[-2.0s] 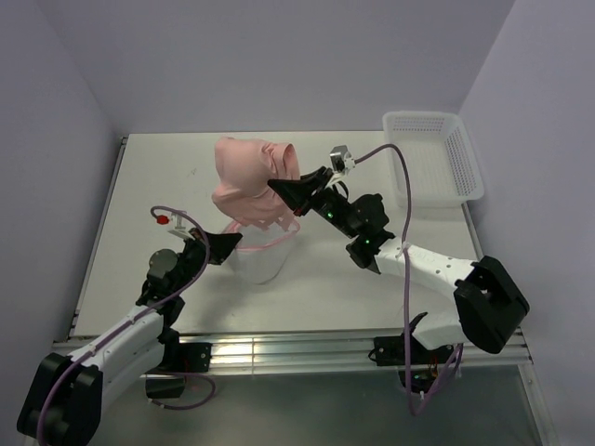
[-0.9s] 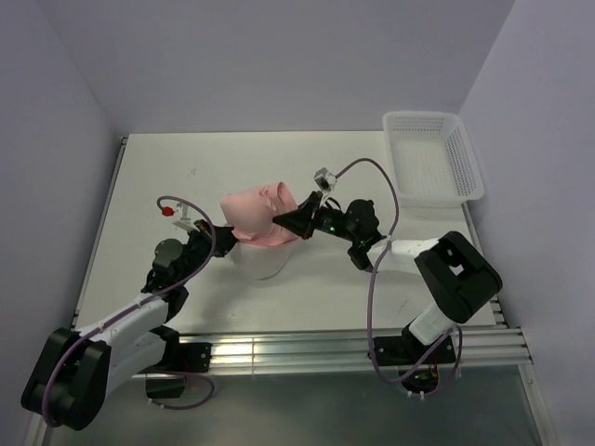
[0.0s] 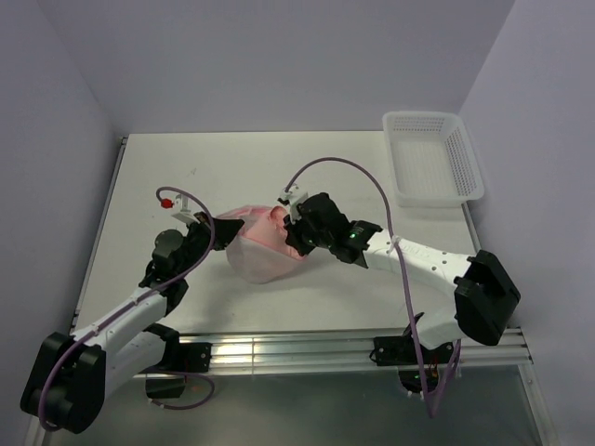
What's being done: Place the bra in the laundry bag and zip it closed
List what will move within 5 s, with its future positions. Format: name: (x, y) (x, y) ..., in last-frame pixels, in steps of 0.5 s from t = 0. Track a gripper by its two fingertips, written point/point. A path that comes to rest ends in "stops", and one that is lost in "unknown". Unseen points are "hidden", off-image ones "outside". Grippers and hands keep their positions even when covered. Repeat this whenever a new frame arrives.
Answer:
pink bra: (269, 237) (270, 247) (272, 244) (273, 245) (272, 246) (270, 250) (277, 243) stops
white mesh laundry bag: (263, 244) (263, 247) (261, 247) (261, 247) (260, 248) (260, 248) (273, 236) (274, 241) (275, 245) (276, 248) (275, 250)
robot's left gripper: (242, 220)/(242, 220) (253, 221)/(253, 221) (251, 224)/(251, 224) (251, 224)/(251, 224) (250, 225)/(250, 225) (250, 225)/(250, 225) (249, 228)/(249, 228) (248, 239)/(248, 239) (246, 244)/(258, 243) (232, 247)/(246, 235) (235, 232)/(242, 213)
robot's right gripper: (288, 240)/(288, 240) (268, 250)/(272, 246) (271, 230)/(296, 211) (304, 248)/(309, 246) (306, 246)/(311, 246) (286, 256)/(297, 254) (301, 231)/(301, 231) (307, 233)/(307, 233) (308, 226)/(308, 226) (306, 230)/(306, 230) (305, 234)/(305, 234)

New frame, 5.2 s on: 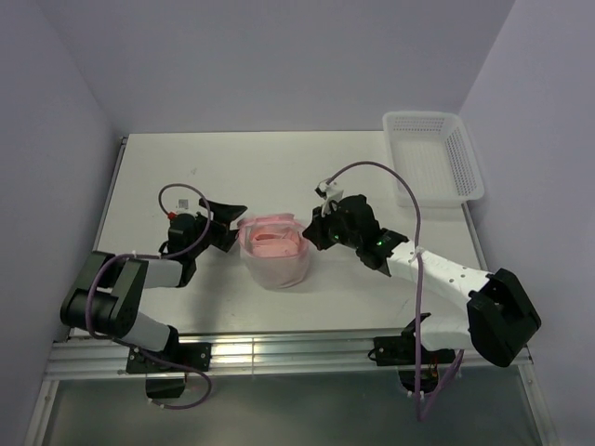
pink bra: (275, 248) (274, 246) (265, 234) (263, 234) (263, 236) (262, 239) (261, 233) stops
white mesh laundry bag: (274, 251) (273, 240) (262, 217) (258, 217) (255, 222) (254, 227) (249, 220) (250, 216) (259, 224) stops
robot's left gripper: (241, 230)/(245, 207) (247, 207)/(247, 206) (237, 191)/(237, 191) (232, 211)/(232, 211) (222, 210)/(222, 210) (217, 212)/(217, 212) (206, 206)/(206, 206) (202, 204)/(204, 203) (224, 220)/(235, 219) (233, 230)/(264, 231) (242, 208)/(270, 211)
robot's right gripper: (304, 232)/(304, 232) (300, 233)/(300, 233) (293, 214)/(293, 214) (277, 201)/(290, 198) (294, 210)/(319, 207) (286, 216)/(303, 215) (290, 219)/(290, 219) (287, 206)/(287, 206) (274, 210)/(274, 210) (271, 207)/(271, 207) (275, 205)/(275, 205)

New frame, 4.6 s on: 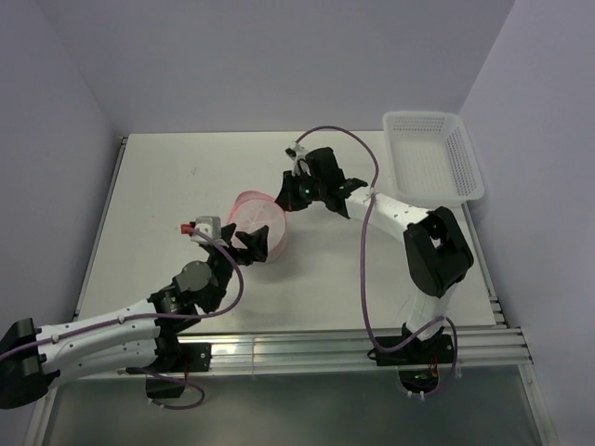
pink bra: (260, 230) (260, 230) (260, 230) (259, 229) (259, 228) (258, 227) (259, 227) (263, 227) (265, 229) (273, 234) (270, 237)
white mesh laundry bag: (258, 227) (258, 227) (256, 226) (256, 225) (256, 224) (255, 222) (258, 223) (263, 224) (265, 227) (275, 236) (272, 236)
robot's left gripper: (235, 223)/(266, 225) (237, 206)/(264, 207) (215, 207)/(234, 199) (213, 222)/(232, 212) (206, 218)/(216, 212) (200, 225)/(215, 215) (210, 215)/(211, 214) (225, 223)/(236, 217) (238, 221)/(238, 221) (248, 240)/(248, 240) (245, 232)/(245, 232)
robot's right gripper: (274, 206)/(274, 206) (275, 205)/(275, 205) (273, 205)/(280, 203) (271, 195)/(295, 190) (283, 192)/(304, 186) (261, 208)/(281, 201) (280, 210)/(280, 210) (284, 208)/(284, 208) (282, 199)/(282, 199) (287, 193)/(312, 188) (291, 236)/(315, 236)

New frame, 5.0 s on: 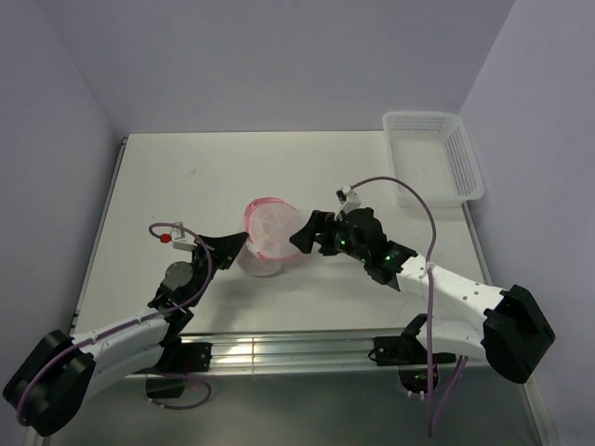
pink bra: (270, 237) (265, 238) (258, 237) (257, 240) (259, 242) (259, 243) (260, 240) (272, 230) (279, 234) (276, 240) (269, 237)
white mesh laundry bag: (271, 236) (265, 238) (256, 236) (257, 240) (259, 244) (258, 245) (259, 239) (271, 227) (277, 233) (274, 239) (266, 234)
robot's left gripper: (245, 232)/(245, 232) (246, 233)/(247, 230) (231, 237)/(241, 228) (229, 241)/(234, 237) (238, 242)/(238, 242) (243, 237)/(243, 236) (244, 238)/(246, 234) (240, 254)/(250, 243) (230, 236)/(242, 226) (246, 236)/(252, 233) (235, 232)/(235, 232)
robot's right gripper: (291, 238)/(314, 238) (272, 246)/(291, 252) (276, 216)/(289, 214) (276, 242)/(299, 238) (261, 265)/(282, 268) (270, 270)/(290, 275) (260, 253)/(275, 256) (283, 223)/(283, 223) (291, 240)/(291, 240) (289, 242)/(289, 242) (273, 219)/(293, 212)

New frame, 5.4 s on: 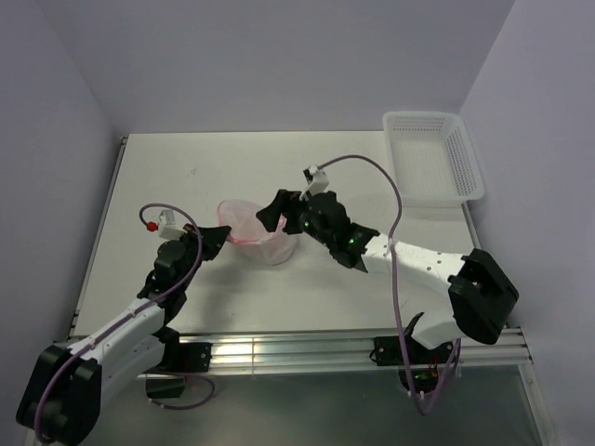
pink bra: (262, 235) (254, 232) (249, 234) (254, 235) (259, 237) (261, 234) (259, 233) (259, 232) (261, 229) stops
white mesh laundry bag: (258, 232) (249, 229) (245, 231) (252, 233) (259, 235) (261, 233) (258, 232) (259, 231) (261, 228) stops
robot's left gripper: (227, 227)/(227, 227) (226, 222)/(226, 222) (228, 232)/(228, 232) (238, 240)/(238, 240) (241, 237)/(241, 237) (242, 235)/(242, 235) (241, 236)/(241, 236) (243, 238)/(243, 238) (237, 246)/(245, 237) (243, 252)/(245, 252) (250, 253)/(259, 252)
robot's right gripper: (258, 213)/(282, 213) (245, 239)/(262, 243) (253, 238)/(259, 240) (261, 221)/(281, 225) (253, 246)/(268, 251) (249, 262)/(264, 266) (249, 250)/(263, 255) (258, 242)/(267, 246) (262, 243)/(263, 243) stops

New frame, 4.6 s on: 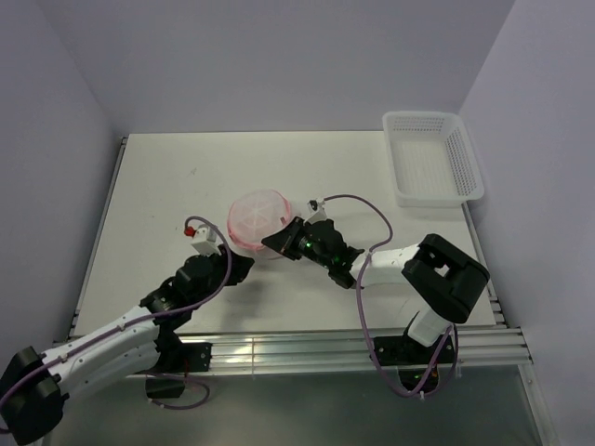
robot's left gripper: (246, 259)/(252, 258) (249, 252)/(258, 251) (252, 249)/(255, 249) (252, 247)/(252, 247) (242, 244)/(242, 244) (225, 237)/(225, 237) (231, 240)/(231, 240) (252, 260)/(256, 260) (250, 258)/(260, 259) (254, 253)/(257, 254) (248, 250)/(248, 250)

